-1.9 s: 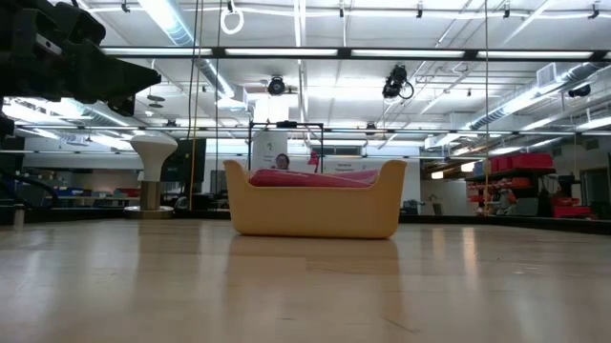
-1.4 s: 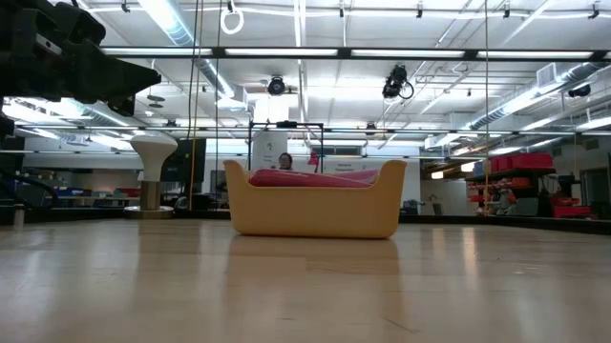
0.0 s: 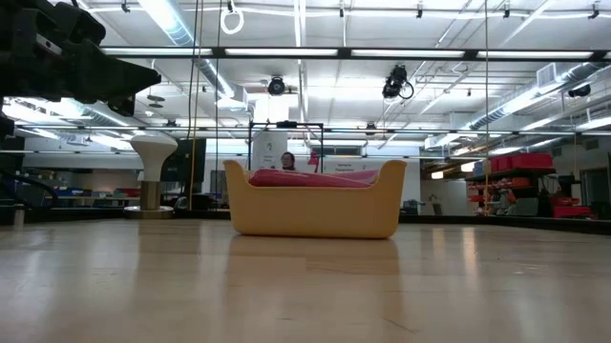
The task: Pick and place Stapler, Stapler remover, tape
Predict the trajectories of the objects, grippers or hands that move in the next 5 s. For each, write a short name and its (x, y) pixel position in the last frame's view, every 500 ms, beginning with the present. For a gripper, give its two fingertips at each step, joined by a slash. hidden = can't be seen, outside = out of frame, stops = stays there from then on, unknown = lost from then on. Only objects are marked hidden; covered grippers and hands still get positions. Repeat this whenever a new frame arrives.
black staple remover: hidden hidden hidden hidden hidden (597, 132) (556, 120) (488, 100) (420, 80) (391, 74) (361, 79)
robot's right gripper: outside outside outside outside outside outside (579, 105)/(543, 117) (490, 79)/(471, 89) (430, 64)/(423, 72) (400, 62)/(398, 68) (362, 63)/(364, 68)

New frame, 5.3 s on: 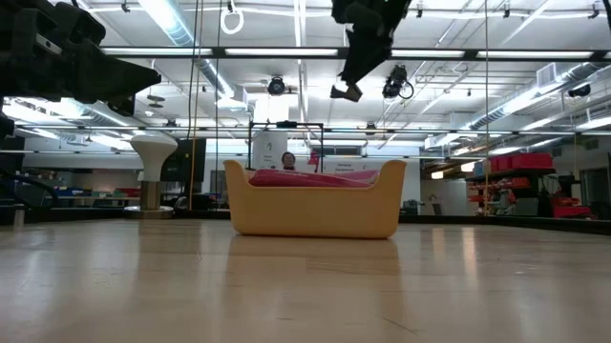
black staple remover: (347, 92) (338, 121) (332, 145) (329, 158) hidden hidden hidden hidden hidden hidden hidden
robot's right gripper: (346, 81)/(350, 84) (335, 111)/(341, 112) (331, 130)/(336, 130) (327, 168)/(332, 168) (327, 184)/(332, 183) (331, 185)/(336, 183) (330, 185)/(336, 183) (330, 185)/(337, 183) (327, 184)/(333, 182) (317, 167)/(320, 166) (294, 151)/(294, 151)

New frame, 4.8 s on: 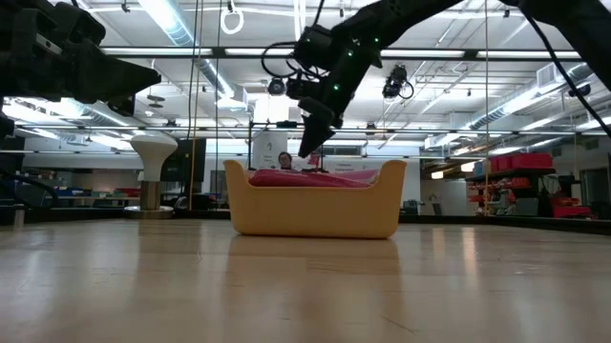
robot's right gripper: (304, 156)/(305, 156) (276, 140)/(276, 140) (263, 106)/(263, 106) (294, 51)/(294, 51) (361, 50)/(361, 50) (404, 69)/(404, 69) (440, 113)/(440, 113) (458, 116)/(458, 116) (468, 113)/(468, 113) (485, 110)/(485, 110) (486, 95)/(486, 95)

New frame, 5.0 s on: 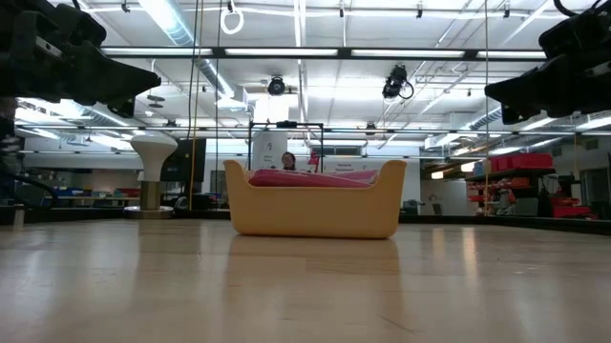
robot's right gripper: (487, 94)/(487, 94) (489, 81)/(489, 81) stops

